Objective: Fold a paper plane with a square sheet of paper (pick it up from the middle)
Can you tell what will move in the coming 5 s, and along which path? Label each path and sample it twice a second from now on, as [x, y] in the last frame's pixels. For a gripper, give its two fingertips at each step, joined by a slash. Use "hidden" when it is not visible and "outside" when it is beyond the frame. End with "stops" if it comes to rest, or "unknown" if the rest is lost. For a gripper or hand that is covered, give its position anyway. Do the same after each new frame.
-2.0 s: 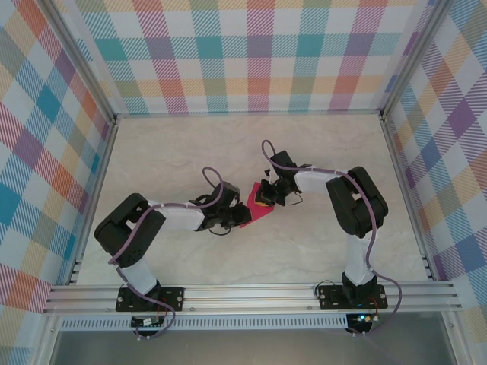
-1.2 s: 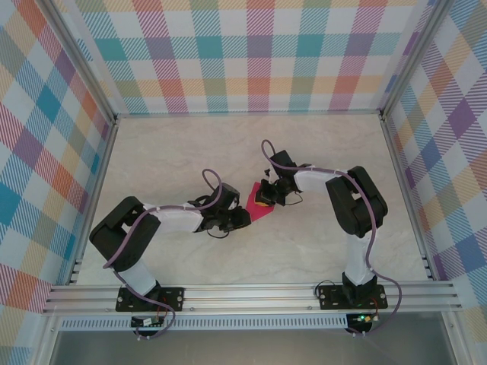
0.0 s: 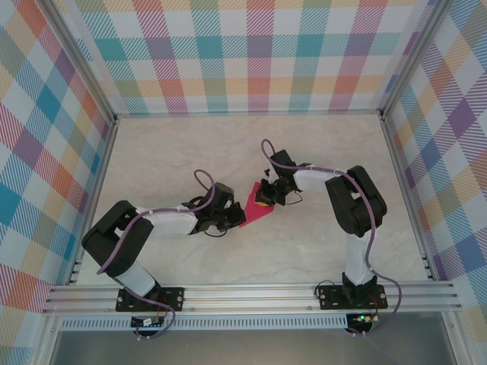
red folded paper: [258, 203] [258, 203] [258, 203] [258, 203] [258, 203] [258, 203] [259, 202] [257, 203] [256, 204] [253, 200] [250, 195]
robot's left gripper: [244, 219]/[245, 218] [242, 221]/[242, 221] [242, 222]/[243, 222] [242, 222]/[243, 222] [242, 222]/[242, 222] [242, 222]/[242, 222] [242, 223]/[242, 223] [234, 213]/[244, 210] [230, 215]/[241, 211] [228, 215]/[240, 211] [227, 210]/[240, 202]
robot's right gripper: [257, 203]/[257, 203] [257, 202]/[257, 202] [247, 210]/[247, 210] [245, 216]/[245, 216] [247, 214]/[247, 214] [262, 197]/[262, 197] [280, 180]/[280, 181] [274, 186]/[284, 192] [258, 201]/[267, 206] [254, 198]/[261, 202] [253, 196]/[254, 196]

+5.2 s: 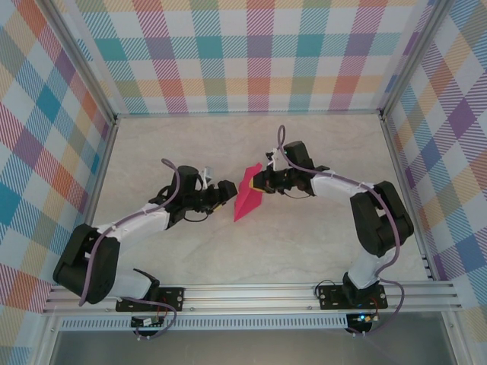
red folded paper: [248, 192] [247, 182] [245, 180] [244, 180] [231, 182] [217, 186] [220, 191] [222, 196] [224, 199] stops
robot's left gripper: [225, 201]/[238, 192] [231, 192]/[240, 183] [228, 198]/[238, 187] [236, 190]/[240, 185] [236, 186]/[236, 185] [207, 189]/[207, 188] [196, 196]/[196, 196] [221, 203]/[223, 204] [226, 204]/[242, 207] [194, 202]/[213, 193] [180, 213]/[197, 200]
robot's right gripper: [250, 186]/[250, 186] [247, 174]/[247, 174] [246, 173]/[246, 173] [245, 174]/[245, 174] [244, 174]/[247, 177] [264, 174]/[278, 179] [280, 180]/[300, 186] [291, 181]/[312, 189] [290, 185]/[310, 192] [238, 201]/[254, 199] [220, 216]/[227, 214]

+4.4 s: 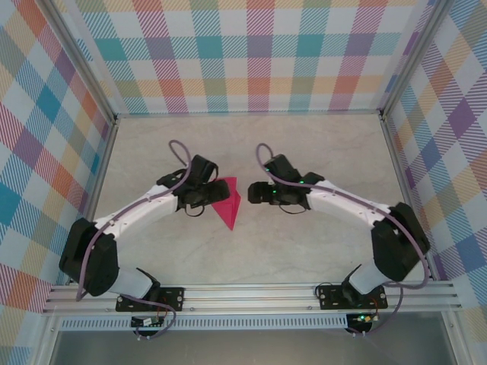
robot's left gripper: [205, 198]/[224, 192] [179, 213]/[197, 201] [183, 212]/[200, 200] [191, 212]/[207, 200] [210, 212]/[221, 203] [216, 212]/[222, 207] [217, 209]/[222, 204] [217, 205]/[223, 199] [220, 206]/[227, 200] [226, 200]/[228, 198] [224, 203]/[225, 203]
robot's right gripper: [252, 196]/[271, 196] [220, 216]/[227, 214] [226, 216]/[233, 214] [231, 218]/[237, 216] [233, 216]/[239, 216] [234, 215]/[240, 215] [234, 215]/[240, 215] [235, 215]/[240, 215] [235, 215]/[240, 215] [235, 214]/[241, 214] [241, 203]/[253, 200]

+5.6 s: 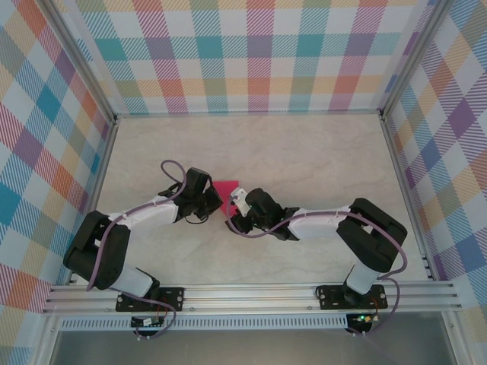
robot's left gripper: [220, 204]/[220, 204] [222, 202]/[222, 202] [222, 203]/[222, 203] [220, 202]/[225, 197] [202, 198]/[213, 188] [202, 207]/[215, 198] [207, 204]/[218, 197] [211, 205]/[221, 199] [218, 206]/[225, 202] [222, 200]/[227, 198] [226, 199]/[229, 197]
robot's right gripper: [227, 221]/[236, 211] [225, 223]/[232, 214] [227, 218]/[231, 214] [230, 216]/[230, 216] [236, 214]/[236, 214] [234, 209]/[234, 208] [233, 211]/[233, 211] [235, 207]/[235, 207] stops

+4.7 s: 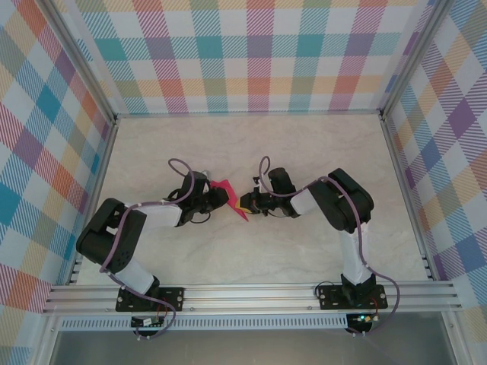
robot's left gripper: [224, 198]/[228, 196] [227, 198]/[230, 197] [229, 194]/[232, 193] [229, 196]/[232, 195] [229, 197]/[232, 196] [229, 197]/[231, 197] [229, 198]/[231, 197] [229, 198]/[231, 197] [229, 198]/[231, 197] [231, 198]/[235, 196] [233, 199]/[237, 197]

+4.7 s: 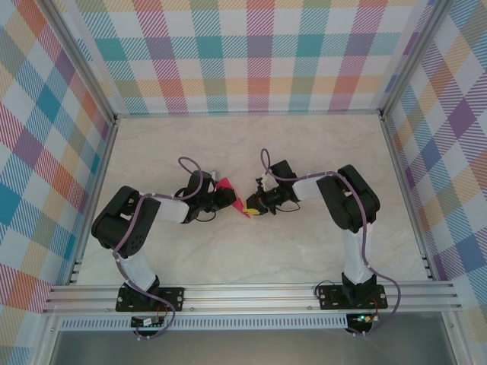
robot's right gripper: [244, 210]/[244, 210] [244, 209]/[244, 209] [244, 208]/[244, 208] [248, 205]/[252, 207] [237, 202]/[239, 203] [241, 208]/[243, 209] [245, 209]/[246, 209] [245, 210]/[249, 211] [246, 213]/[249, 214] stops

